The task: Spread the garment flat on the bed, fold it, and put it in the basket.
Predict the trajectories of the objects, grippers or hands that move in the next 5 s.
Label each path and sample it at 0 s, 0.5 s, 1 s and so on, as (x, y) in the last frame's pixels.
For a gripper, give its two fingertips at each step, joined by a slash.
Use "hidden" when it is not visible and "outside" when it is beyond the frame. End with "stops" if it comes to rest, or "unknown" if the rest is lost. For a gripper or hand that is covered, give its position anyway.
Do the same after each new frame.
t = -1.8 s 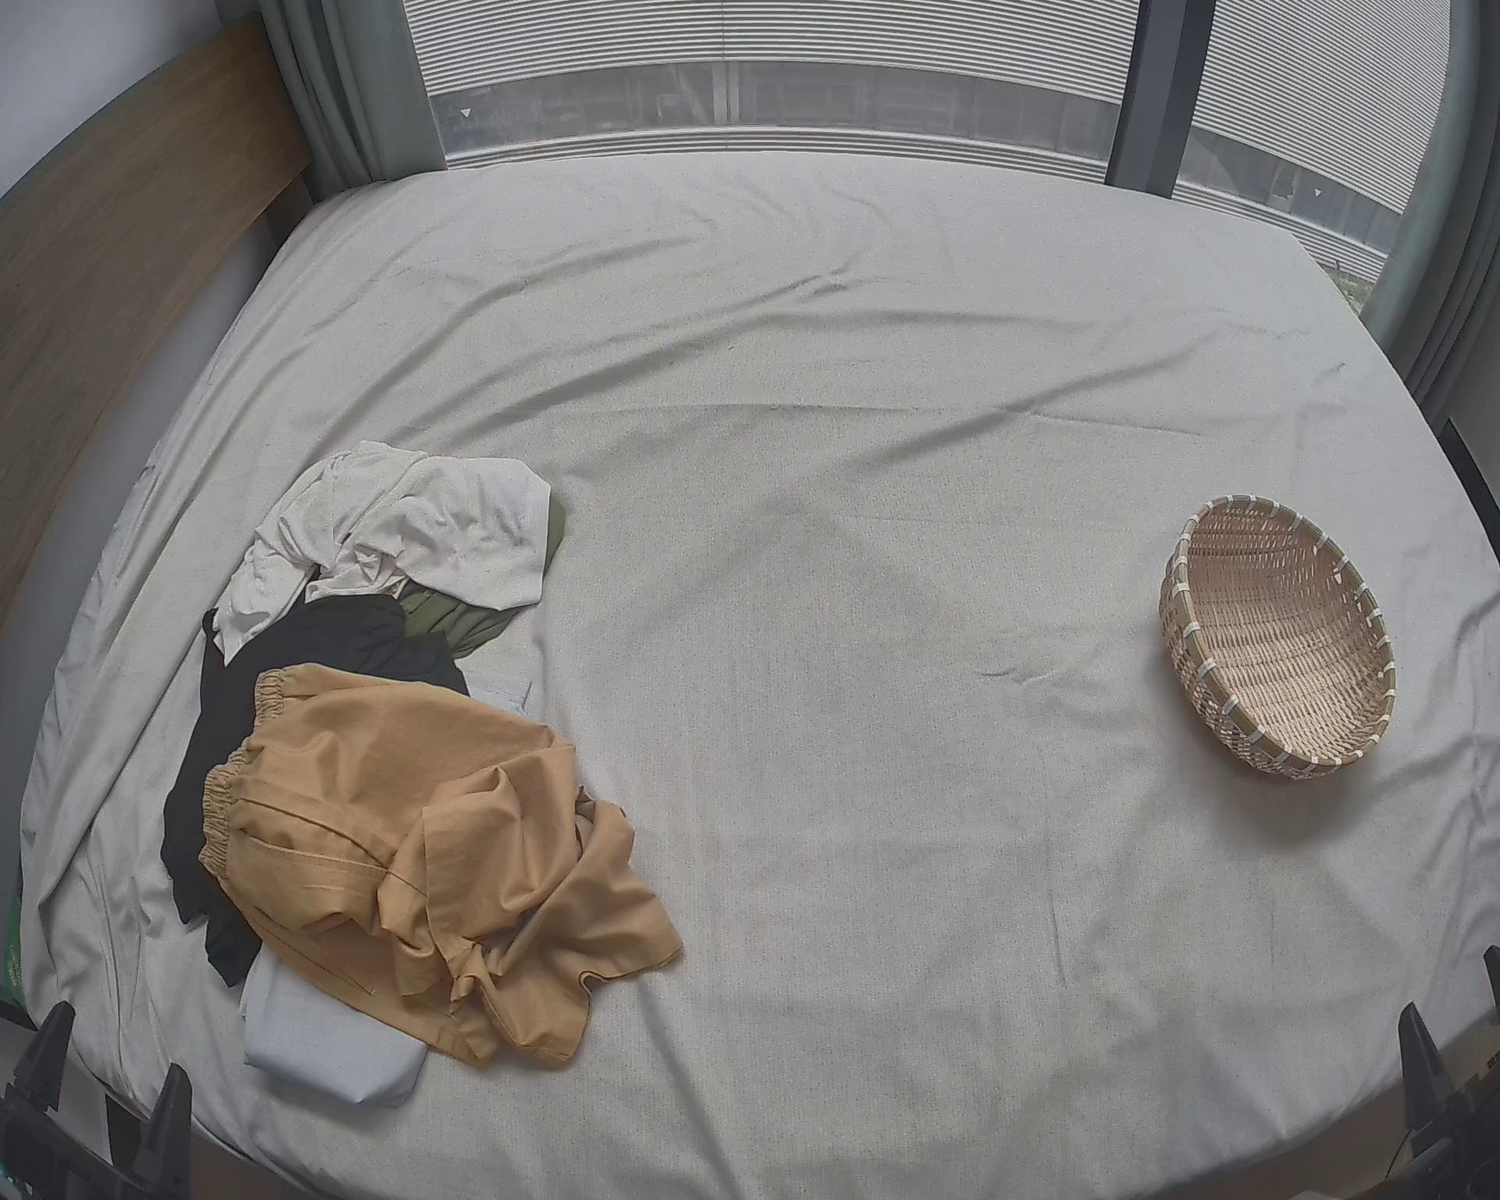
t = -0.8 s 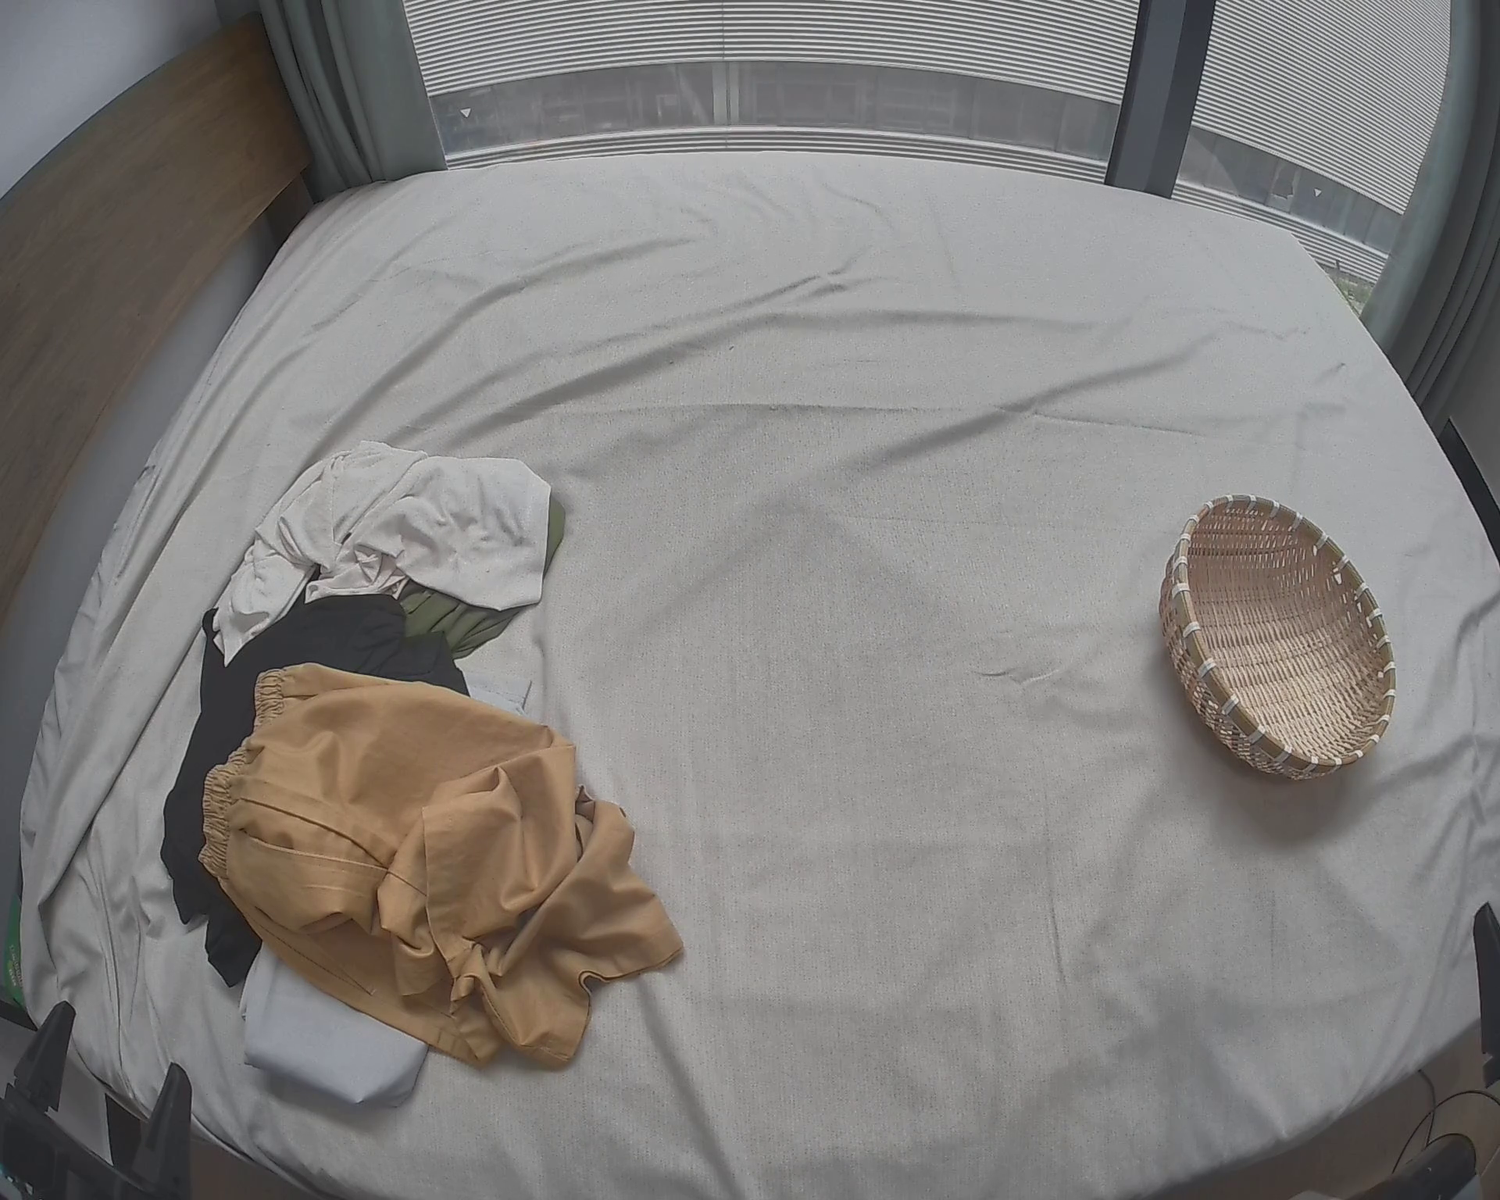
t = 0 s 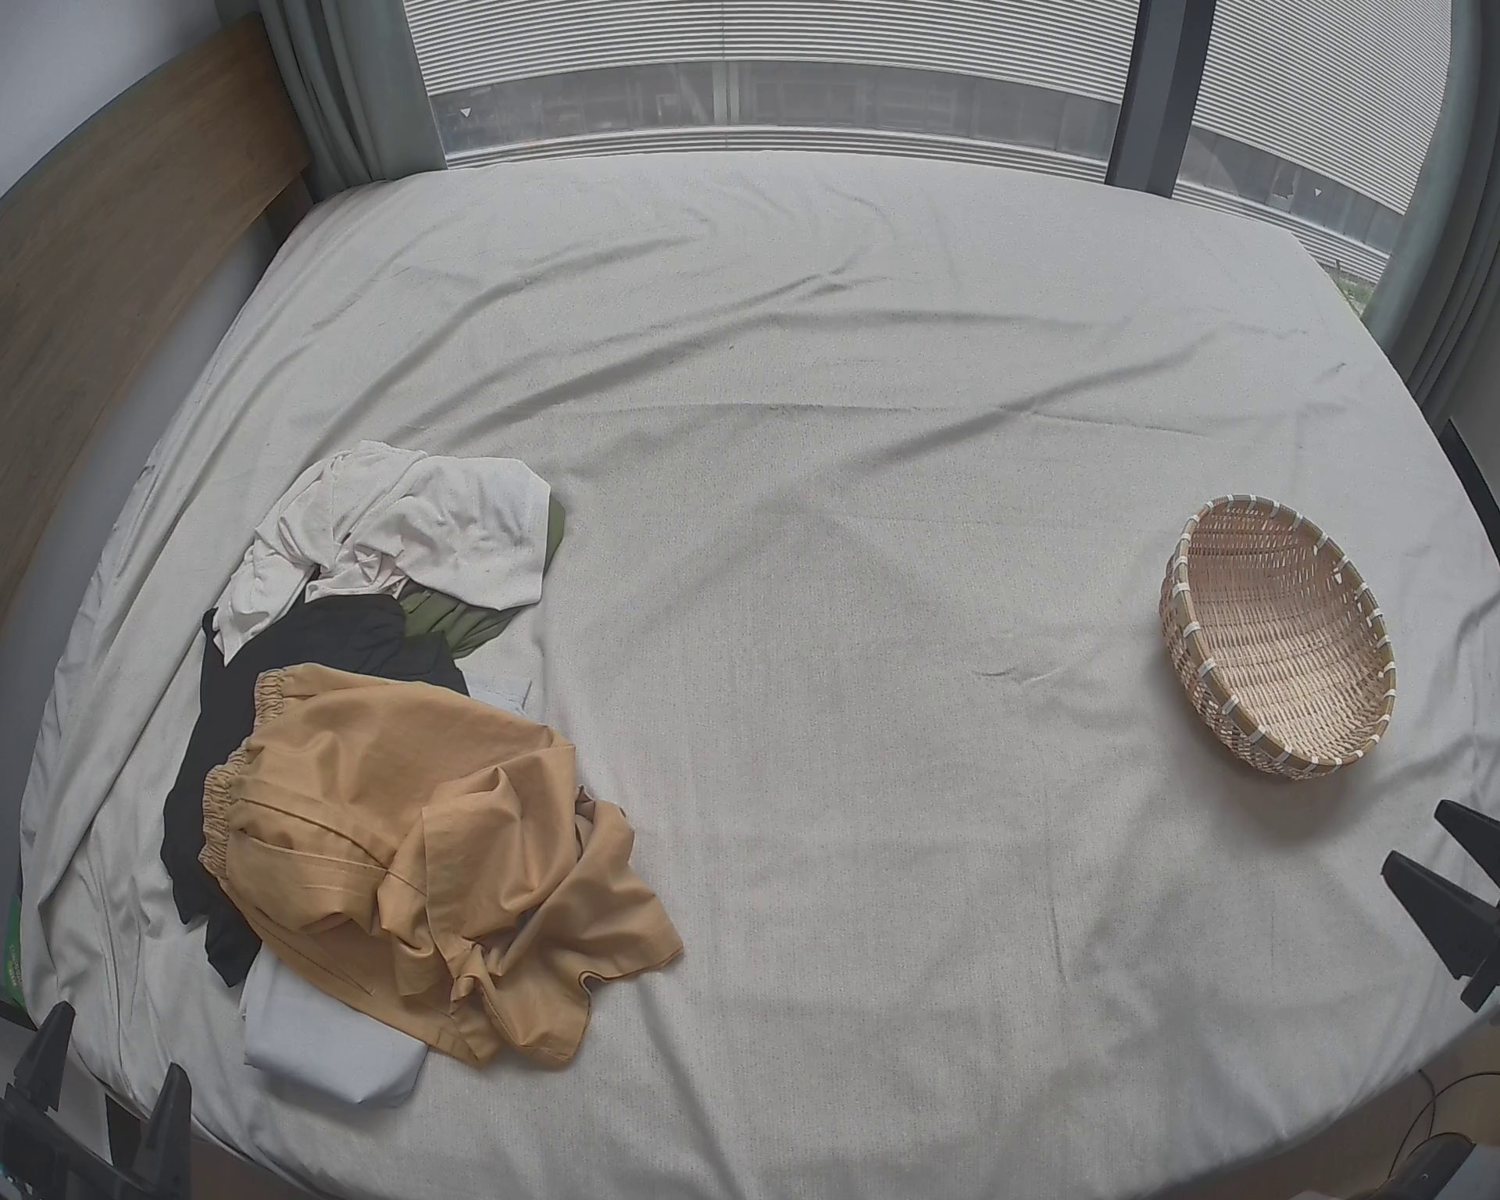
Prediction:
robot's right gripper: (1393, 846)/(1443, 798) (1289, 822)/(1349, 776) (1103, 879)/(1181, 828) (960, 892)/(1055, 839) (847, 897)/(951, 847) (740, 904)/(850, 861) (649, 930)/(760, 896) (602, 962)/(710, 928) (588, 961)/(694, 931) (583, 958)/(687, 931) (620, 930)/(648, 924)

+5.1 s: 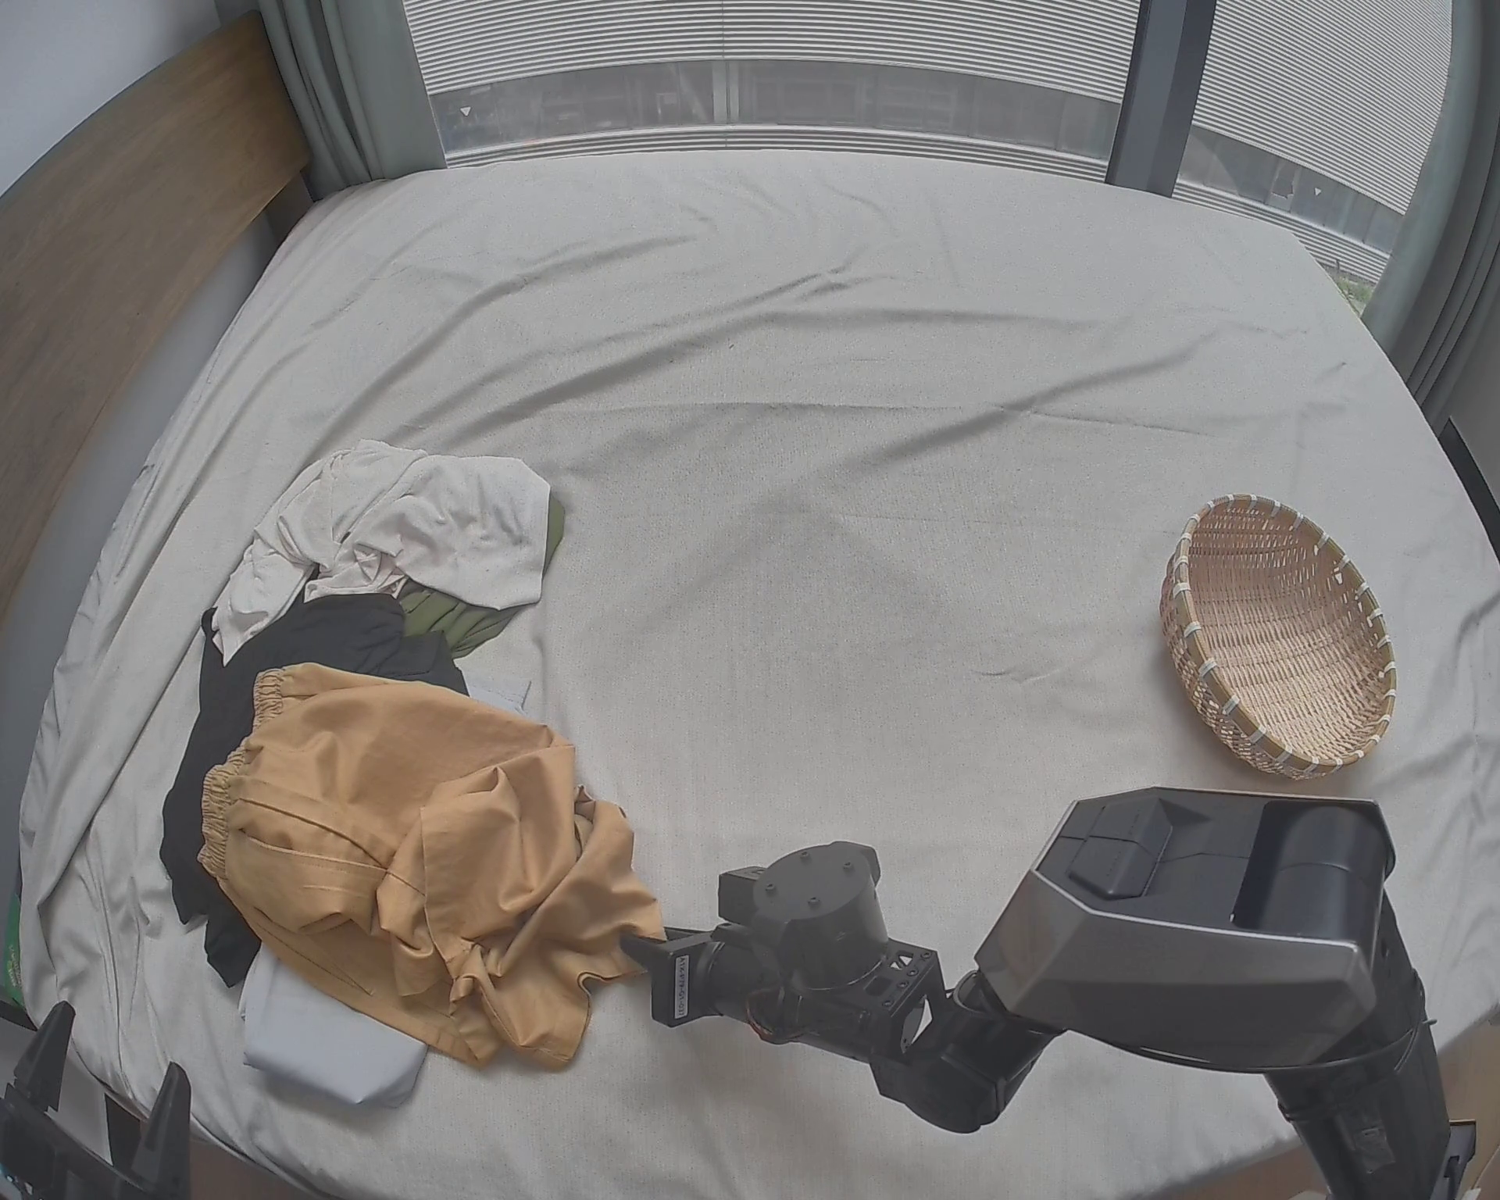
tan shorts: (431, 863) (440, 866) (458, 872) (481, 880) (515, 890) (575, 893) (636, 897) (697, 898) (760, 896) (797, 895) (801, 893)
robot's right gripper: (626, 927)/(639, 924) (658, 939)/(665, 937) (745, 925)/(752, 924) (784, 909)/(791, 908) (832, 893)/(839, 891) (899, 871)/(906, 870) (968, 864)/(975, 864) (1028, 849)/(1035, 849) (1091, 830)/(1097, 830) (1119, 824)/(1125, 824) (1086, 796)/(1172, 793)

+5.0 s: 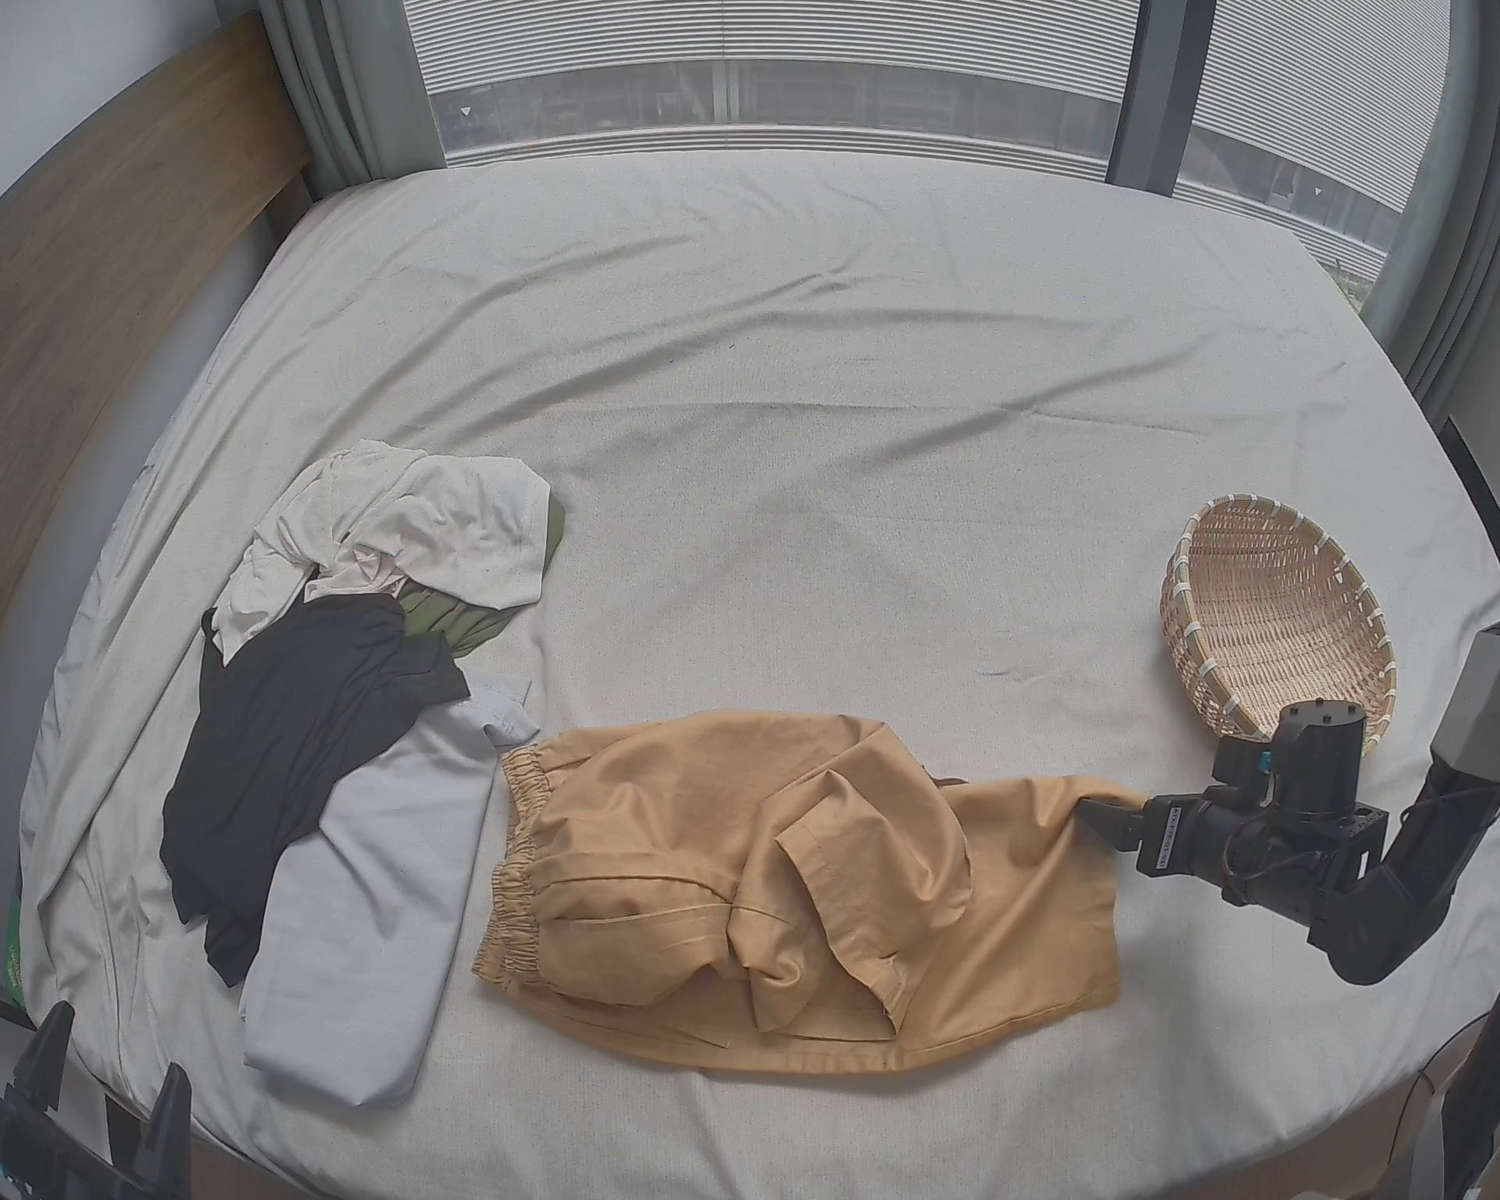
robot's right gripper: (1088, 793)/(1176, 790) (1108, 784)/(1189, 772) (1002, 783)/(1077, 756) (890, 868)/(970, 815) (824, 915)/(910, 858) (786, 935)/(873, 875) (802, 914)/(891, 861) (843, 882)/(930, 837) (931, 838)/(935, 836) (1025, 805)/(1029, 804) (1026, 813)/(1042, 808)

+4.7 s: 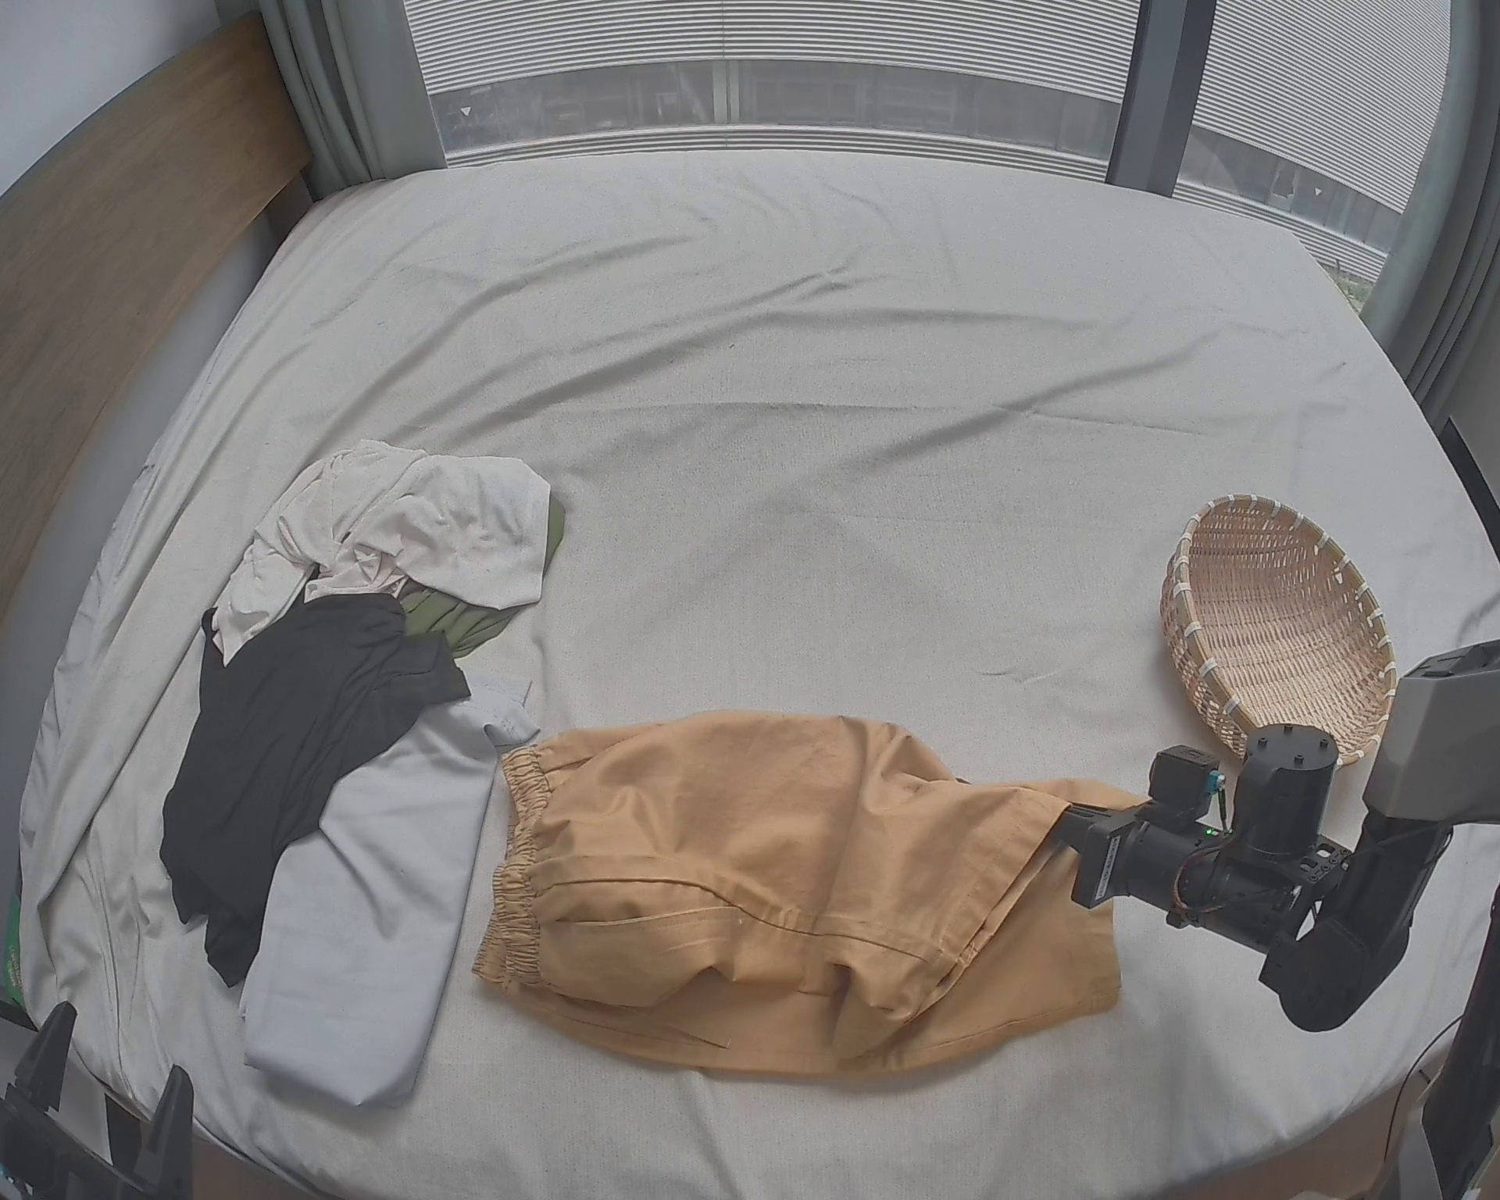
robot's right gripper: (1039, 798)/(1043, 797) (996, 826)/(1069, 800) (995, 806)/(1081, 767) (914, 889)/(1002, 822) (863, 983)/(953, 913) (824, 990)/(914, 935) (807, 1002)/(896, 952) (778, 1008)/(867, 966) (813, 951)/(823, 948) (844, 896)/(849, 895) (779, 871)/(866, 853)

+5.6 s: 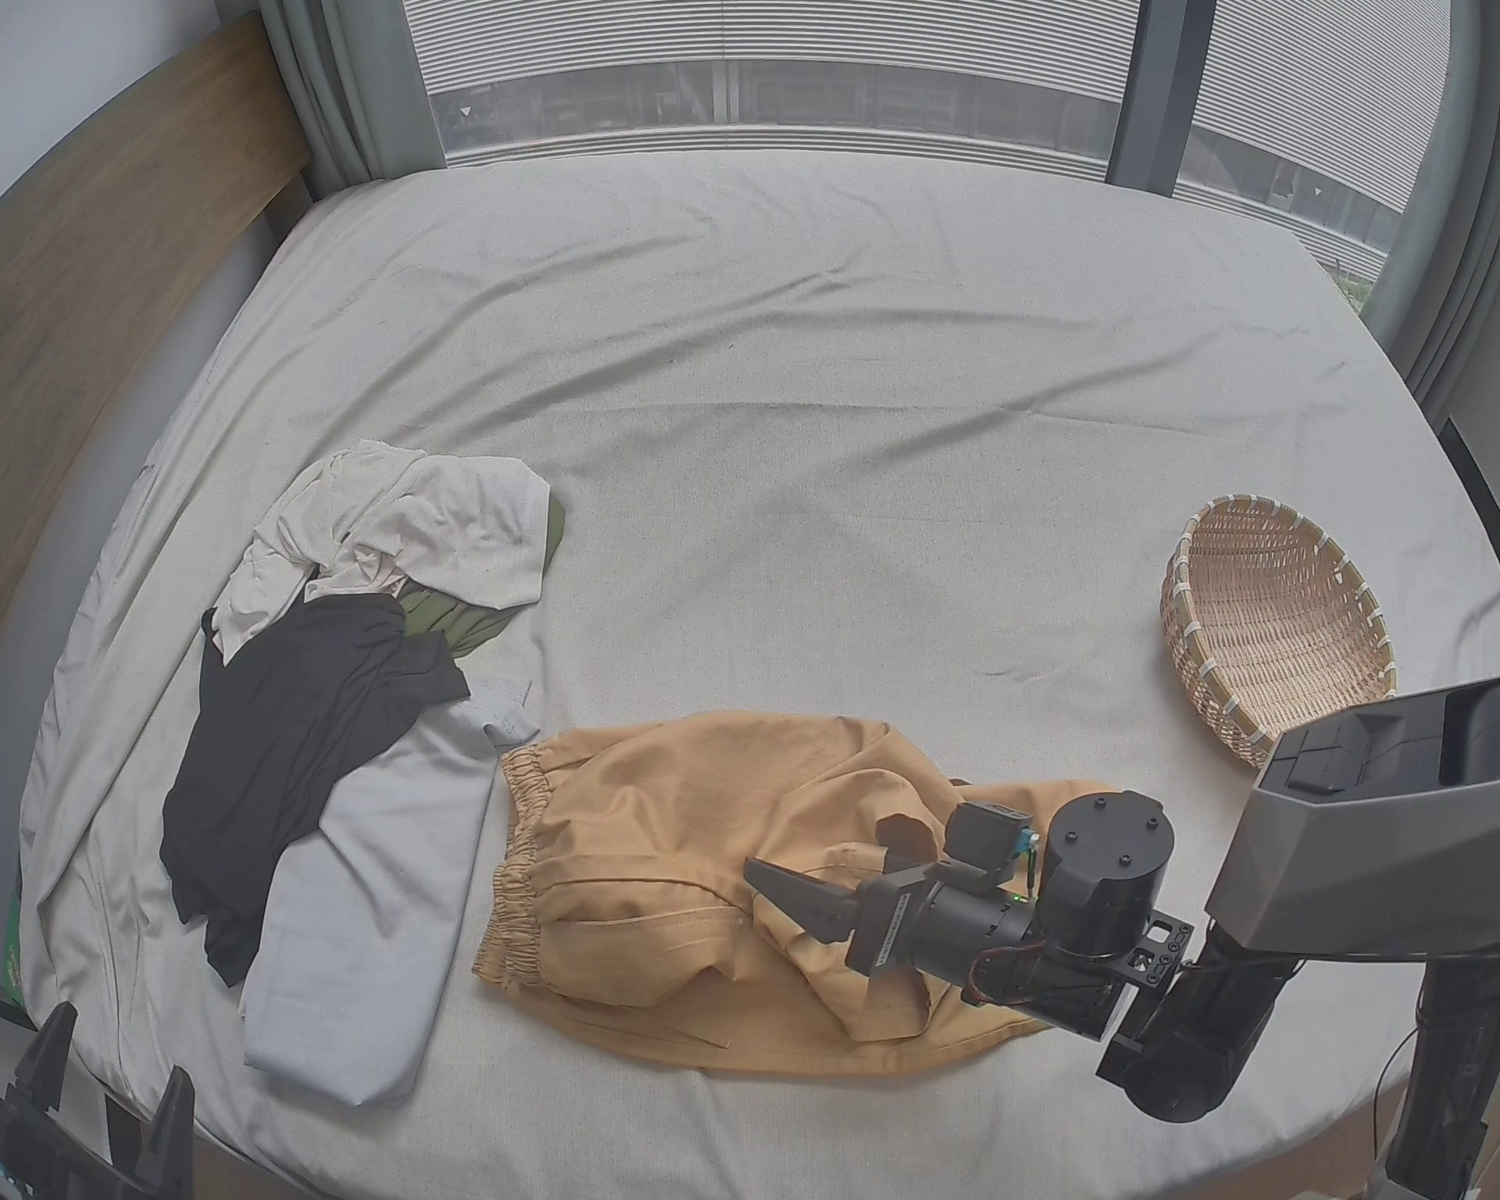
robot's left gripper: (71, 1004)/(177, 1069) (71, 1004)/(177, 1069) (71, 1004)/(177, 1069) (71, 1003)/(180, 1072) (73, 1002)/(185, 1076) outside/(23, 947) (45, 613)/(80, 611) (234, 641)/(310, 624) (338, 769)/(430, 766) (372, 863)/(459, 864) (411, 903)/(496, 906)
robot's right gripper: (748, 858)/(841, 845) (730, 859)/(823, 847) (776, 851)/(781, 850) (851, 838)/(856, 838) (955, 796)/(959, 796) (975, 790)/(979, 790) (978, 776)/(982, 776) (1079, 751)/(1082, 751) (1136, 740)/(1139, 741) (1140, 730)/(1143, 731) (1135, 725)/(1138, 726)

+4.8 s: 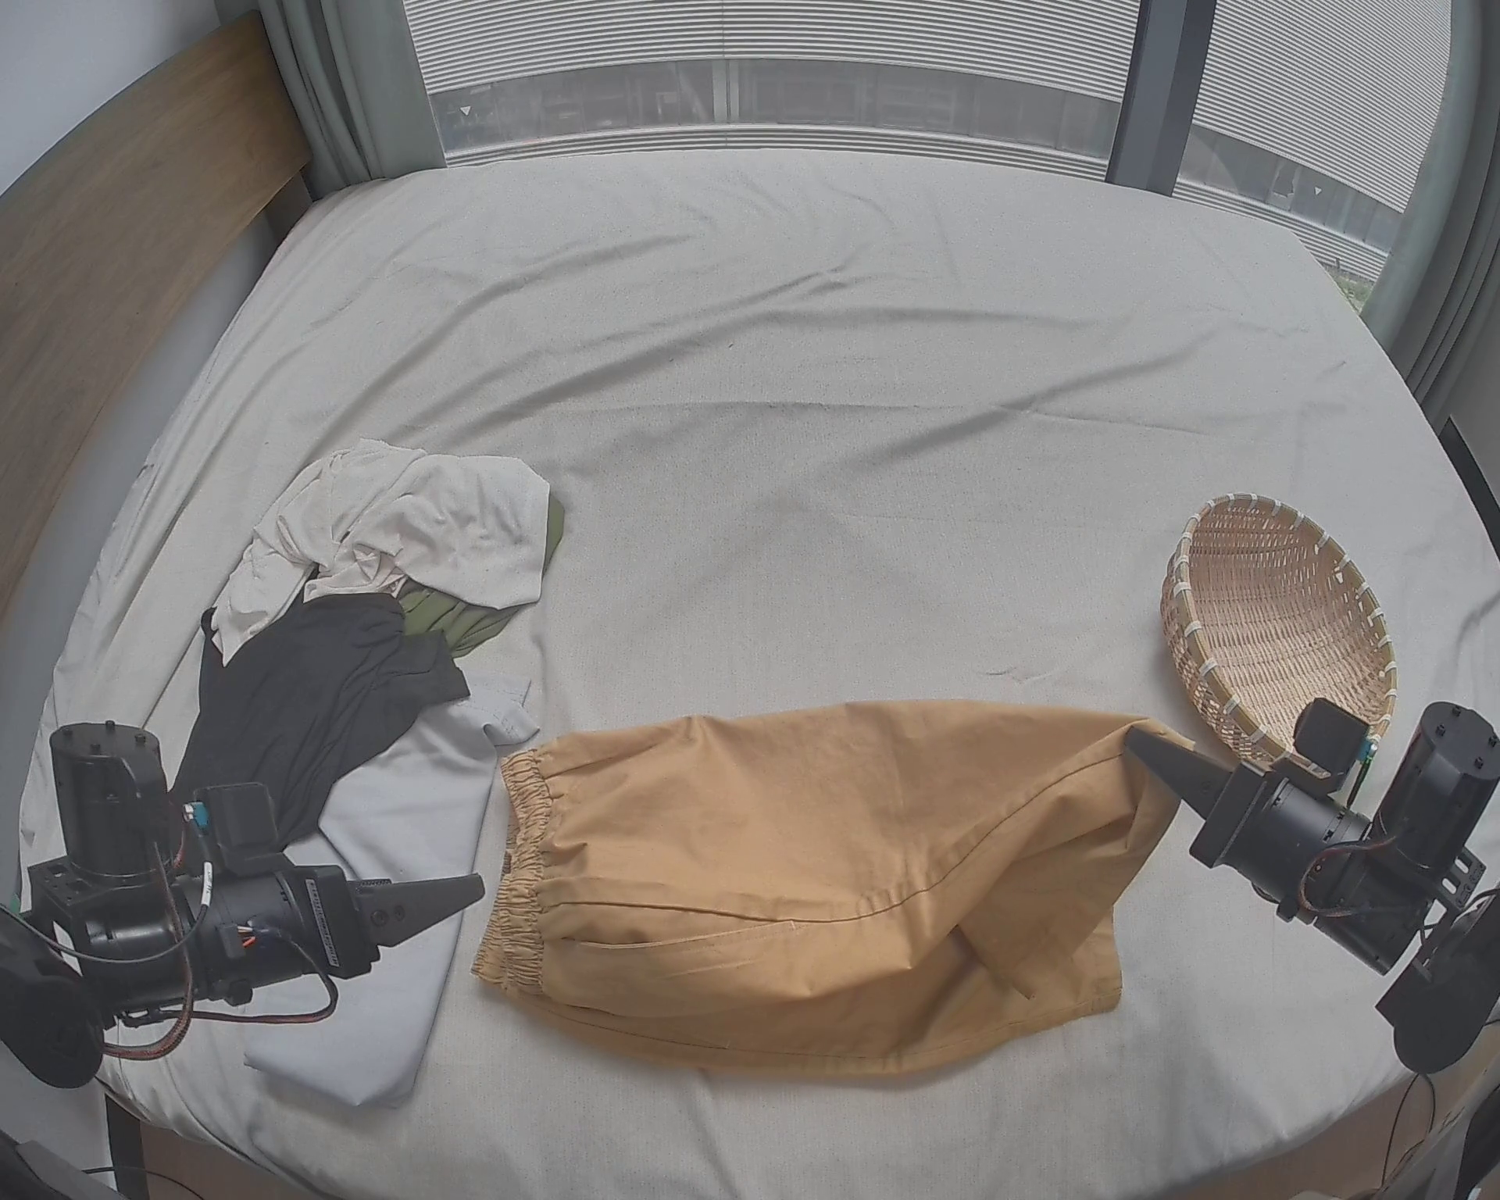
tan shorts: (825, 884) (825, 884) (826, 884) (826, 885) (827, 886) (827, 886) (827, 886) (824, 876) (815, 856) (802, 838) (802, 834)
robot's left gripper: (393, 884)/(478, 885) (444, 928)/(530, 935) (498, 918)/(584, 930) (529, 901)/(611, 901) (563, 942)/(645, 944) (579, 964)/(661, 975) (611, 949)/(616, 950) (593, 851)/(598, 850) (493, 727)/(496, 727) (447, 656)/(448, 655) (456, 660)/(458, 659)
robot's right gripper: (1136, 727)/(1139, 728) (1135, 723)/(1138, 724) (1138, 723)/(1141, 723) (1137, 723)/(1140, 723) (1138, 721)/(1141, 721) (1138, 715)/(1141, 716) (1138, 715)/(1141, 716) (1135, 713)/(1138, 714) (1148, 637)/(1150, 638) (1152, 634)/(1154, 634) (1167, 623)/(1170, 624)

